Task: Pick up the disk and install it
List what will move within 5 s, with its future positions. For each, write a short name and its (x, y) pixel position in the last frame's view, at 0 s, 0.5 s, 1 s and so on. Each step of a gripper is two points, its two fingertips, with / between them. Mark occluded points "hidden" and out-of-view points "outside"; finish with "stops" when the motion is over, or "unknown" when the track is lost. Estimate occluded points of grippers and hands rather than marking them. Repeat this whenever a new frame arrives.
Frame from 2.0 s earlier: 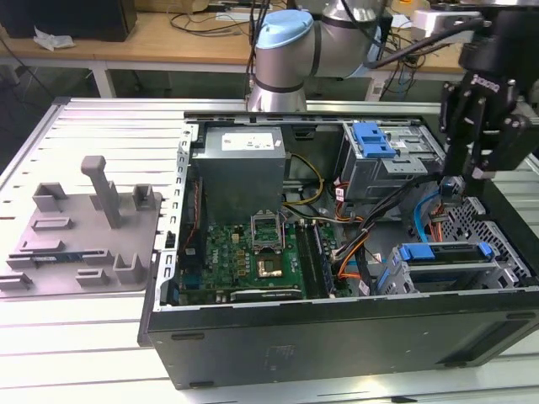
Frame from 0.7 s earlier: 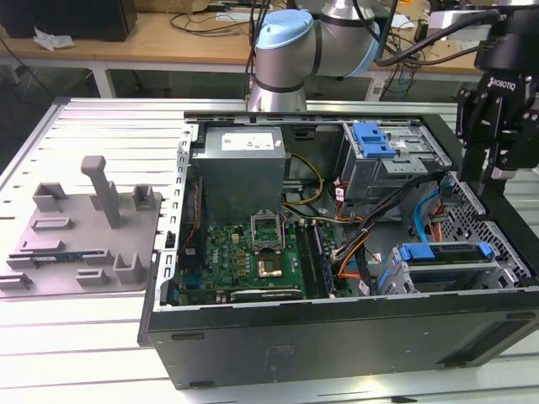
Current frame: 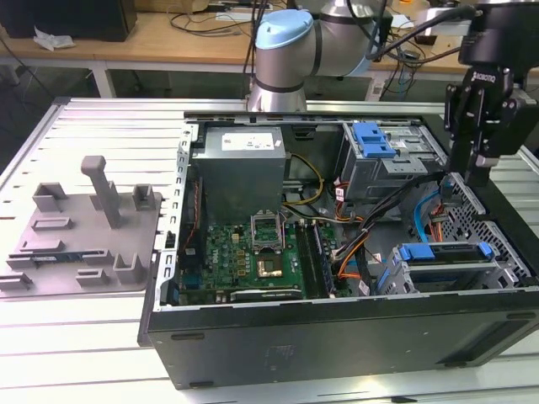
gripper: (455, 171)/(472, 183) (455, 173)/(472, 185) (453, 175)/(470, 185) (455, 180)/(466, 186) (453, 185)/(464, 190) (449, 187)/(460, 193) (447, 191)/(457, 196) stops

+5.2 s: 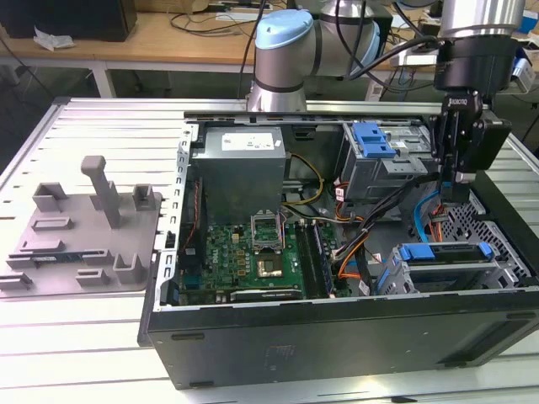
black power connector with orange wires: (451, 202) (451, 202) (451, 202) (452, 203) (452, 204) (452, 205) (452, 205) (455, 211) (457, 216) (458, 221) (459, 221)
gripper: (445, 194)/(455, 200) (448, 197)/(451, 199) (448, 197)/(452, 200) (450, 198)/(452, 200) (450, 198)/(453, 200) (450, 199)/(452, 201) (450, 199)/(452, 201) (453, 203)/(455, 205) (456, 210)/(459, 213) (457, 214)/(459, 217) (457, 215)/(460, 218)

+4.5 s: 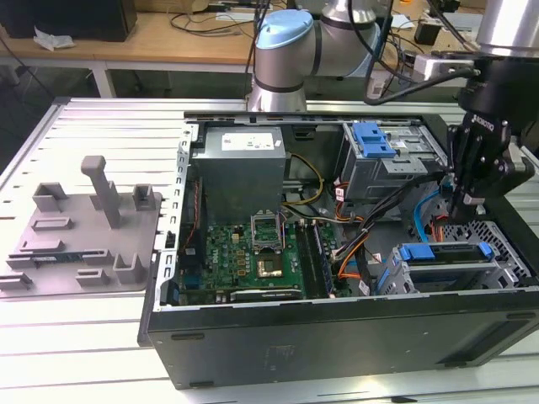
black power connector with orange wires: (458, 221) (459, 221) (460, 222) (463, 224) (466, 226) (468, 230) stops
gripper: (457, 214)/(459, 217) (457, 215)/(460, 218) (459, 215)/(462, 219) (460, 217)/(462, 220) (466, 219)/(468, 222) (470, 225)/(473, 228) (466, 220)/(468, 224) (469, 223)/(471, 227) stops

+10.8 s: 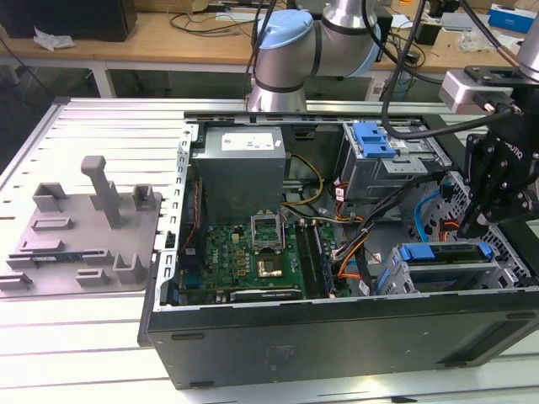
gripper: (468, 227)/(470, 231) (467, 226)/(470, 230) (468, 227)/(470, 231) (468, 229)/(470, 233) (468, 231)/(470, 235) (468, 232)/(470, 236) (468, 233)/(470, 237) (467, 234)/(469, 238) stops

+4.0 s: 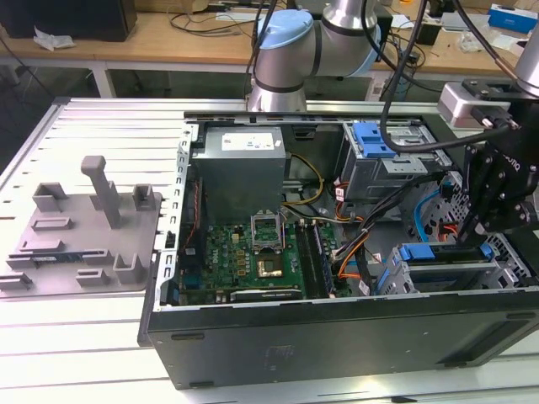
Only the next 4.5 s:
gripper: (466, 235)/(468, 239) (465, 236)/(468, 240) (464, 237)/(467, 242) (464, 238)/(466, 243) (464, 239)/(466, 243) (463, 240)/(465, 244) (462, 230)/(472, 246) (470, 215)/(484, 235) (473, 210)/(488, 231) (474, 210)/(488, 230)

